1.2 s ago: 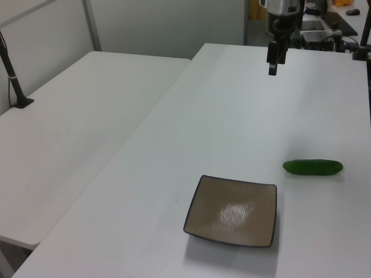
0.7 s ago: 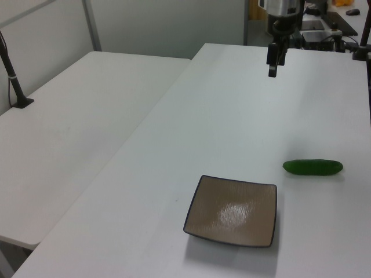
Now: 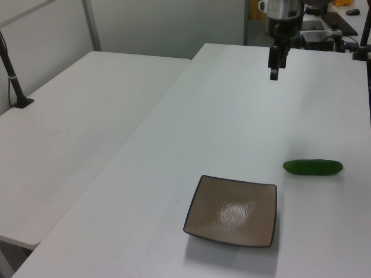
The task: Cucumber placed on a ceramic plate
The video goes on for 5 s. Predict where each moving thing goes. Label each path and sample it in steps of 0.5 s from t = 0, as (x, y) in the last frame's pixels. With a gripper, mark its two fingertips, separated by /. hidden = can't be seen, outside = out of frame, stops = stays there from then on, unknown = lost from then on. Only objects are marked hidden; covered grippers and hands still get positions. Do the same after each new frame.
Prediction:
green cucumber: (313, 167) (313, 167) (313, 167) (313, 167) (313, 166) (304, 158) (287, 146) (270, 148) (253, 167) (238, 188) (233, 204)
gripper: (282, 70)/(275, 81) (302, 89)/(297, 103) (316, 128)/(318, 145) (314, 148)/(319, 165) (311, 161)/(315, 176) (308, 163)/(309, 171) (284, 144)/(283, 151) (270, 149)/(268, 157) (251, 169)/(248, 177) (239, 186)/(235, 195) (239, 174)/(230, 194)

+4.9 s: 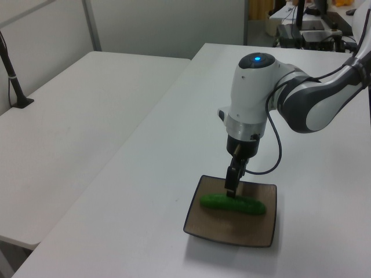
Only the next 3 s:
gripper: (240, 175)/(231, 195) (249, 151)/(239, 170) (262, 101)/(252, 117) (274, 69)/(263, 81) (281, 59)/(268, 68) (282, 64)/(270, 74) (284, 65)/(274, 75)

